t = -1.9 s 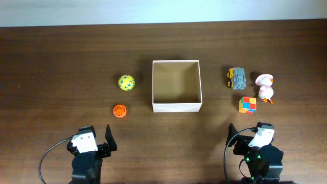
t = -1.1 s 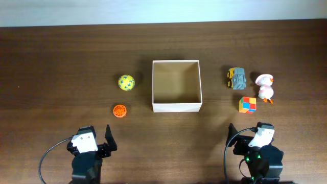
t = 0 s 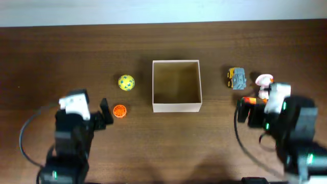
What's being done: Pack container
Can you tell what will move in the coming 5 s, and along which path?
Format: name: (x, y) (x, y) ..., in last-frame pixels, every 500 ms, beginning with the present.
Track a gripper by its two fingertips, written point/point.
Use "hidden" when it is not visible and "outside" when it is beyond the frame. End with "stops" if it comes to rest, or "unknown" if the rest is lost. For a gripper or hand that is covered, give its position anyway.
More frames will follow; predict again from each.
grey and yellow toy truck: (237, 78) (236, 78) (236, 79) (236, 79) (214, 65) (194, 67) (184, 83) stops
toy duck with pink hat: (265, 88) (265, 88) (265, 88) (265, 88) hidden hidden (265, 88) (265, 88) (265, 88) (265, 85) (261, 72)
left gripper: (104, 99)/(69, 100) (102, 92)/(68, 94) (99, 85)/(67, 87) (97, 78)/(66, 81) stops
right gripper: (241, 100)/(275, 97) (237, 92)/(265, 91) (233, 85)/(255, 86) (229, 78)/(245, 80) (207, 68)/(224, 67) (187, 72)/(204, 68) (177, 84)/(194, 80) (190, 71)/(211, 68) (244, 55)/(273, 58) (258, 81)/(279, 88) (255, 71)/(273, 77)

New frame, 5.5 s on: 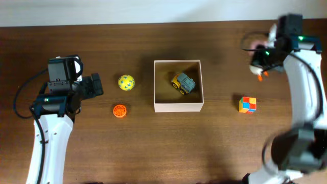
toy duck with pink hat: (258, 59) (186, 68) (166, 81) stops
multicoloured puzzle cube: (247, 105) (247, 105) (247, 105) (247, 105) (247, 105) (247, 105) (242, 98) (215, 71) (182, 93) (181, 95) (180, 97)
left gripper: (97, 78)/(66, 81) (97, 78)/(66, 81) (97, 78)/(66, 81) (97, 78)/(66, 81) (97, 78)/(66, 81) (97, 78)/(66, 81) (97, 78)/(66, 81) (97, 78)/(66, 81) (98, 78)/(67, 81) (101, 77)/(70, 80) (106, 74)/(75, 77)
right gripper: (252, 62)/(267, 65) (183, 73)/(197, 70) (161, 84)/(174, 81) (188, 65)/(216, 60) (224, 84)/(252, 87) (238, 99)/(260, 103) (235, 95)/(251, 98) (209, 73)/(226, 72) (178, 91)/(195, 88) (188, 82)/(213, 80) (203, 74)/(235, 75)

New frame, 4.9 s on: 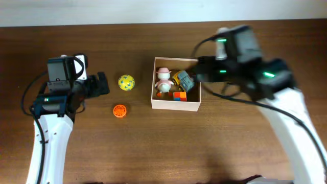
yellow ball with blue marks: (126, 82) (126, 82) (126, 83) (128, 79) (131, 69) (164, 83) (165, 94) (164, 97) stops
left gripper: (104, 77)/(73, 80) (114, 64)/(86, 64) (127, 71)/(104, 69) (136, 77)/(118, 74) (138, 65)/(123, 63) (171, 83)/(157, 77) (167, 87)/(148, 79) (152, 89)/(128, 82) (133, 103)/(106, 101) (129, 108)/(109, 106) (131, 109)/(118, 107)
right gripper: (196, 74)/(227, 74) (230, 73)/(265, 77) (244, 72)/(279, 78) stops

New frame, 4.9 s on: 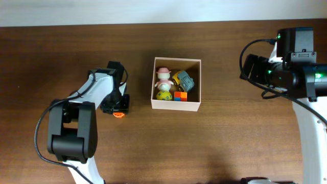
orange round lattice toy: (119, 111) hidden hidden (175, 88) stops
left gripper: (125, 111)/(112, 110) (154, 99)/(142, 95) (180, 87)/(168, 81) (181, 86)/(163, 78) (137, 58)/(105, 54) (105, 46)/(64, 47) (105, 46)/(64, 47) (105, 46)/(64, 47) (105, 46)/(64, 47) (105, 46)/(64, 47) (100, 47)/(58, 48)
right gripper: (244, 72)/(279, 78) (244, 72)/(279, 78) (244, 72)/(279, 78) (244, 72)/(279, 78) (244, 72)/(279, 78) (244, 72)/(280, 78) (245, 81)/(281, 81) (234, 107)/(266, 104) (225, 122)/(255, 118) stops

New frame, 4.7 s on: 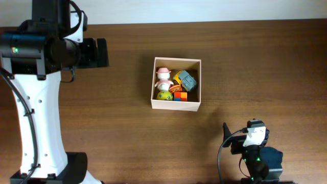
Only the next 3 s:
left gripper: (105, 46)/(64, 47) (96, 47)/(54, 48) (104, 92)/(68, 91) (111, 122)/(79, 121) (113, 127)/(83, 127) stops

